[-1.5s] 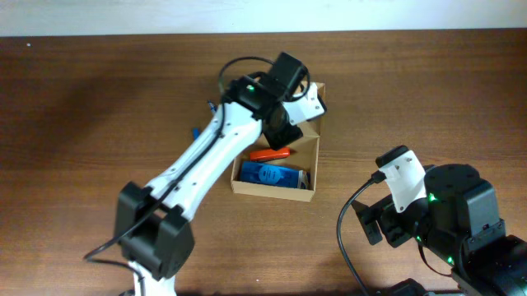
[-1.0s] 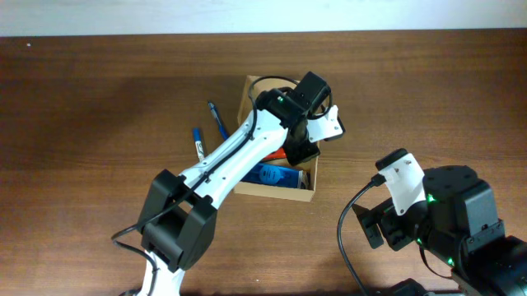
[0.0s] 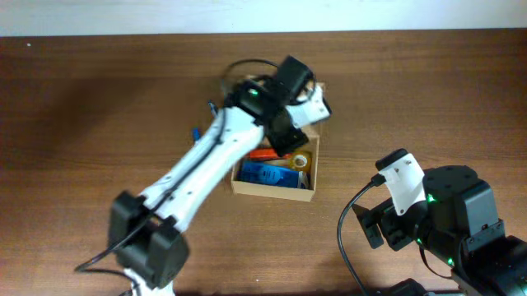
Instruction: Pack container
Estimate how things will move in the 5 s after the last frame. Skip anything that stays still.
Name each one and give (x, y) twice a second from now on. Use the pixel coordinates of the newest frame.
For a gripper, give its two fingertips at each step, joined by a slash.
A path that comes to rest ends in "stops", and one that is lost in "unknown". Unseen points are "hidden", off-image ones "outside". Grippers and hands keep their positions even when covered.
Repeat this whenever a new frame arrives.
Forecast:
white marker with blue cap: (200, 153) (200, 153) (199, 152) (198, 152) hidden hidden hidden (285, 146) stops
left gripper: (279, 151)/(301, 142) (251, 153)/(268, 147) (222, 155)/(236, 152) (194, 157)/(204, 157) (189, 145)/(198, 146) (247, 156)/(251, 164) (268, 147)/(267, 156) (271, 143)/(268, 153) (226, 133)/(235, 140) (207, 117)/(221, 116) (210, 120)/(226, 116)

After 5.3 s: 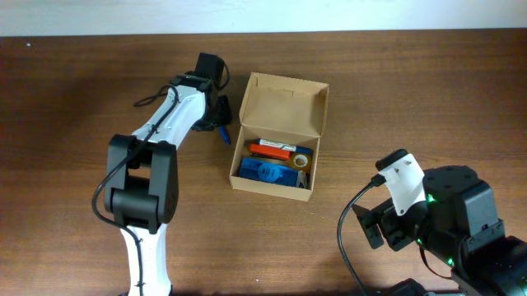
blue pen: (219, 123) (219, 123) (215, 120) (212, 118) hidden hidden (275, 155) (278, 150) stops
left gripper: (212, 126)/(227, 121) (216, 124)/(224, 121) (212, 122)/(220, 120) (222, 121)/(229, 119) (260, 131)/(262, 131) (261, 148)/(258, 153) (252, 140)/(251, 141) (227, 119)/(232, 110) (208, 101)/(218, 85) (214, 98)/(218, 83) (217, 97)/(220, 90)
right gripper: (352, 204)/(385, 185) (352, 204)/(385, 185) (352, 204)/(385, 185) (352, 204)/(385, 185) (352, 204)/(385, 185) (352, 204)/(385, 185) (352, 204)/(385, 185) (352, 204)/(385, 185) (351, 193)/(380, 176) (347, 138)/(351, 128) (338, 125)/(341, 117)

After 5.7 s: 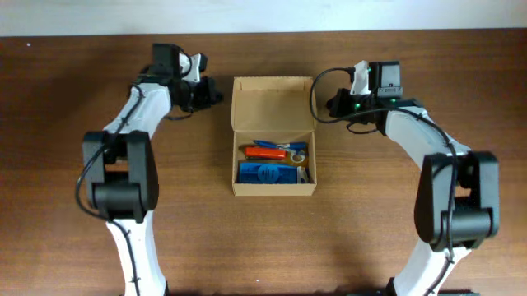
cardboard box with hinged lid: (274, 136) (274, 133) (274, 139) (274, 153) (273, 162) stops
left gripper: (221, 96)/(221, 100) (232, 85)/(232, 91) (242, 76)/(242, 81) (244, 101)/(243, 105) (237, 118)/(234, 123) (232, 137)/(229, 143) (232, 151)/(228, 157) (231, 166)/(228, 172) (202, 196)/(199, 224) (197, 183)/(223, 220) (170, 196)/(210, 215)
right gripper: (327, 107)/(327, 102) (319, 101)/(319, 96) (321, 98)/(322, 91) (323, 116)/(324, 111) (323, 134)/(324, 129) (321, 151)/(321, 146) (318, 163)/(319, 159) (315, 176)/(316, 172) (335, 191)/(342, 183) (336, 228)/(369, 204) (336, 235)/(374, 208)

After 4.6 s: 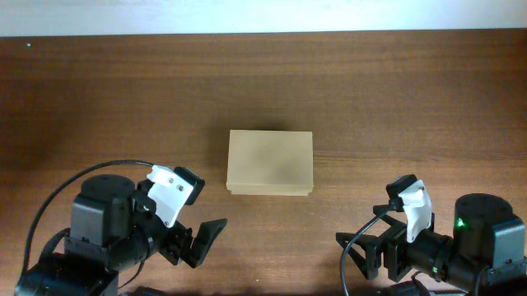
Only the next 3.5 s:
left gripper: (196, 181)/(227, 220) (171, 197)/(211, 216) (175, 201)/(217, 220) stops
right gripper: (336, 235)/(374, 208) (336, 235)/(374, 208) (336, 235)/(374, 208) (336, 235)/(374, 208) (333, 235)/(370, 204) (322, 243)/(356, 207) (315, 248)/(345, 216) (314, 247)/(343, 215)

